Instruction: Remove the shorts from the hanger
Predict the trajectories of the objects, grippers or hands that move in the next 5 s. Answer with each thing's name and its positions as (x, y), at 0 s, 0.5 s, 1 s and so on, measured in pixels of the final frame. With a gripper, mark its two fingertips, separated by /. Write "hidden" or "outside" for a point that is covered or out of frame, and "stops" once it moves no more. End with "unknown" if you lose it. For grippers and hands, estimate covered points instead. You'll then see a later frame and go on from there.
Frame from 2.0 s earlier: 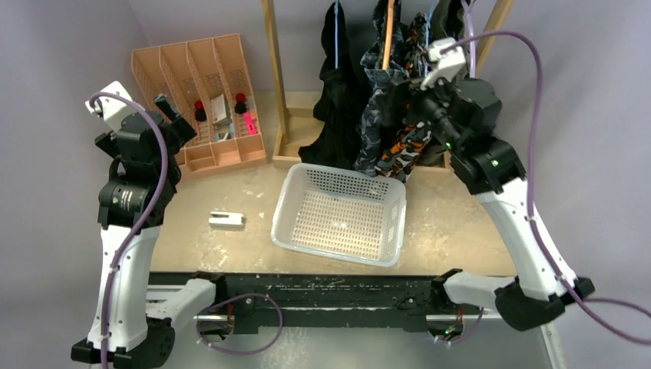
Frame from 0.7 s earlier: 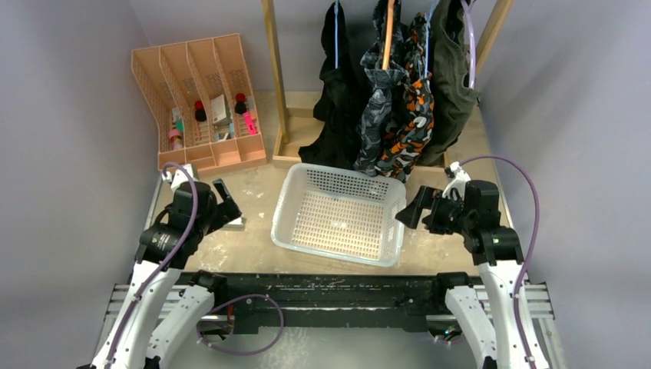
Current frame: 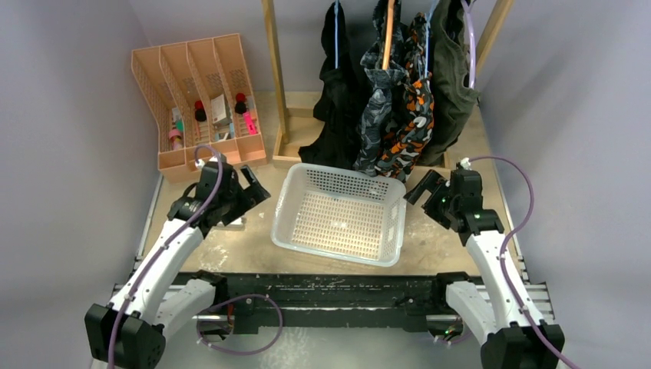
white perforated plastic basket: (340, 215) (340, 215) (350, 216) (389, 222) (390, 222) (399, 223) (427, 224) (433, 224) (433, 224) (443, 223) (461, 223)
robot's left gripper: (243, 212)/(268, 195) (267, 210)/(289, 195) (295, 217)/(315, 207) (324, 221)/(348, 214) (259, 215)/(285, 203) (240, 218)/(267, 203) (251, 219)/(278, 205) (241, 220)/(269, 206) (228, 216)/(259, 202) (222, 210)/(256, 200) (225, 210)/(260, 202)
robot's right gripper: (405, 197)/(428, 213) (409, 198)/(432, 215) (408, 188)/(430, 201) (407, 195)/(429, 206) (396, 201)/(417, 218) (421, 187)/(443, 208) (465, 179)/(486, 202) (417, 192)/(436, 202) (358, 214)/(383, 219) (374, 217)/(403, 226) (397, 205)/(424, 220)

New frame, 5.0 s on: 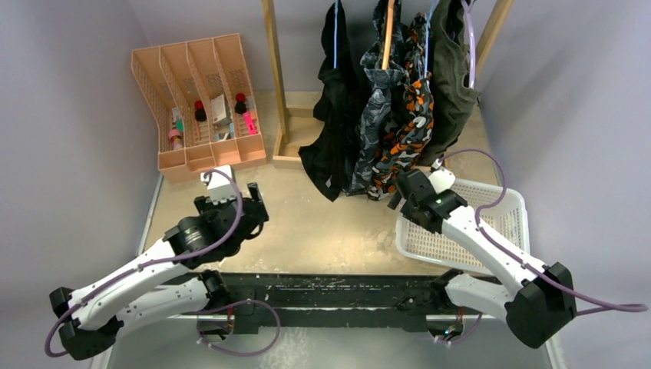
white perforated plastic basket: (462, 223) (462, 223) (462, 223) (478, 224) stops
dark grey patterned shorts: (376, 98) (376, 98) (376, 98) (376, 98) (376, 98) (376, 98) (376, 98) (377, 97) (378, 95) (381, 85) (381, 82)
orange camouflage shorts: (408, 114) (408, 114) (409, 112) (408, 114) (408, 114) (408, 114) (408, 114) (409, 113) (411, 110) (419, 100) (417, 95)
robot's right gripper: (398, 205)/(425, 220) (382, 202)/(405, 212) (340, 221)/(364, 224) (367, 228)/(393, 240) (353, 212)/(376, 216) (307, 199)/(332, 193) (303, 137)/(340, 134) (304, 123)/(336, 118) (333, 209)/(360, 207) (349, 181)/(373, 185) (352, 168)/(375, 169)

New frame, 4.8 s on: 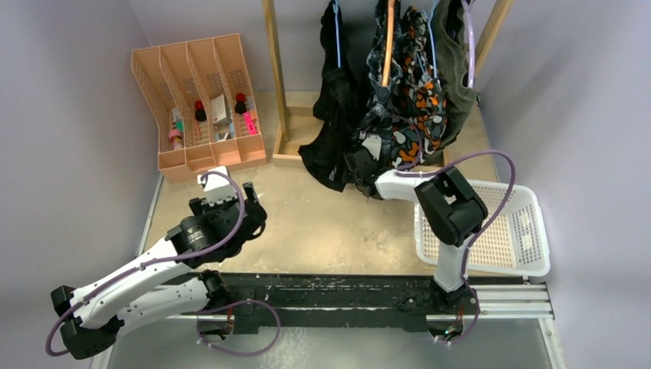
dark grey patterned shorts: (381, 84) (379, 80) (386, 77) (371, 93) stops
orange hanger: (389, 42) (381, 36) (383, 35) (373, 33) stops
robot's right gripper: (353, 172)/(375, 174) (356, 162)/(378, 163) (369, 163)/(392, 164) (344, 172)/(370, 170) (323, 150)/(347, 142) (324, 70)/(356, 66) (330, 44)/(360, 41) (330, 52)/(355, 48) (337, 50)/(348, 49) (340, 46)/(341, 46) (345, 32)/(346, 32)

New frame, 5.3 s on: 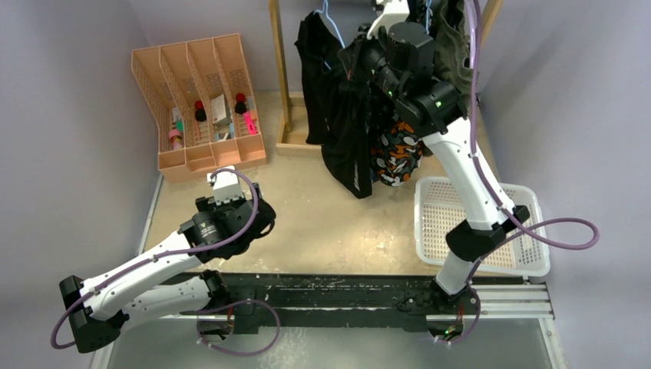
black shorts: (335, 104) (344, 142) (338, 176) (331, 183) (324, 188) (323, 192) (323, 195) (324, 207) (324, 219) (323, 223) (322, 225)
light blue wire hanger: (331, 43) (322, 67) (320, 121) (306, 164) (293, 181) (292, 186) (296, 189) (300, 205) (304, 221) (304, 225) (303, 227)
robot's left gripper: (219, 211)/(254, 202) (218, 211)/(253, 202) (227, 206)/(260, 193) (242, 189)/(264, 176) (249, 197)/(266, 190) (265, 200)/(281, 195) (271, 201)/(272, 201) (271, 194)/(273, 194) (276, 202)/(278, 201) (272, 209)/(274, 209) (271, 210)/(272, 210)
robot's right gripper: (342, 51)/(343, 51) (345, 90)/(345, 90) (345, 144)/(346, 143) (336, 180)/(336, 180) (315, 196)/(315, 196) (323, 207)/(323, 207) (324, 207)/(325, 207) (310, 209)/(313, 206) (299, 222)/(306, 217) (303, 231)/(308, 228) (298, 226)/(300, 224)

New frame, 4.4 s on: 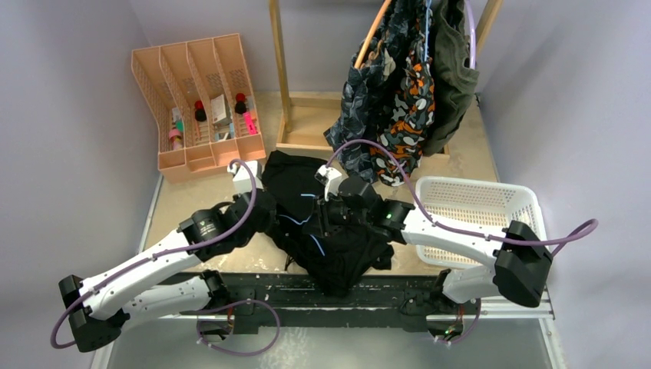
black shorts: (323, 222) (322, 224) (320, 223) (316, 220) (310, 218) (309, 219) (310, 220) (313, 223) (314, 227) stops
light blue wire hanger: (304, 225) (303, 227) (301, 223) (298, 216) (293, 211) (293, 210) (300, 208) (311, 210) (311, 216) (305, 218) (302, 219)
robot's left gripper: (272, 209)/(274, 208) (271, 210)/(272, 209) (255, 208)/(256, 208) (238, 182)/(239, 182) (235, 177)/(237, 176) (234, 173)/(236, 172) (237, 191)/(239, 190) (258, 203)/(273, 199) (254, 210)/(273, 201) (283, 231)/(296, 223) (296, 224)/(309, 217)
robot's right gripper: (303, 230)/(307, 228) (298, 226)/(302, 223) (302, 219)/(303, 219) (302, 221)/(302, 221) (306, 224)/(306, 224) (305, 225)/(305, 225) (313, 215)/(313, 214) (326, 215)/(326, 215) (314, 216)/(314, 216) (310, 219)/(310, 219) (307, 219)/(307, 219)

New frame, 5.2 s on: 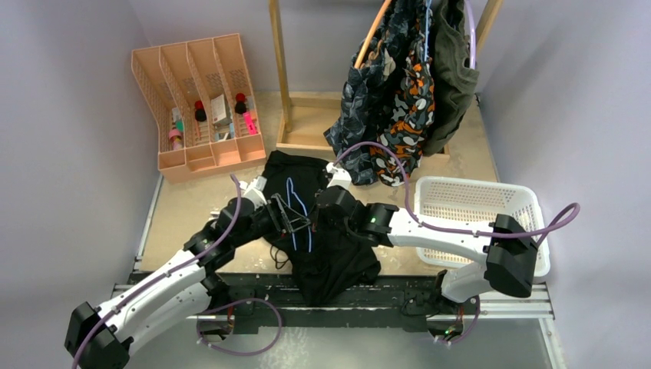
black shorts: (315, 228) (315, 228) (315, 228) (314, 228) (314, 228) (314, 228) (314, 228) (314, 228) (313, 228) (308, 224) (312, 211)
light blue wire hanger: (301, 219) (300, 219) (297, 216) (292, 214) (287, 208) (285, 205) (285, 205) (285, 205) (280, 203) (262, 196) (226, 190)
robot's left gripper: (298, 227)/(309, 222) (292, 234)/(304, 228) (306, 239)/(313, 236) (312, 232)/(312, 232) (300, 214)/(301, 214) (300, 215)/(301, 215) (300, 215)/(301, 215) (298, 216)/(299, 215) (295, 218)/(296, 218) (280, 194)/(281, 194) (244, 191)/(246, 191)
robot's right gripper: (307, 219)/(308, 219) (308, 217)/(308, 217) (304, 214)/(304, 214) (300, 211)/(303, 211) (307, 219)/(322, 216) (310, 283)/(322, 274) (313, 282)/(313, 282) (308, 289)/(318, 279) (312, 296)/(315, 293) (327, 277)/(327, 277) (342, 192)/(342, 192)

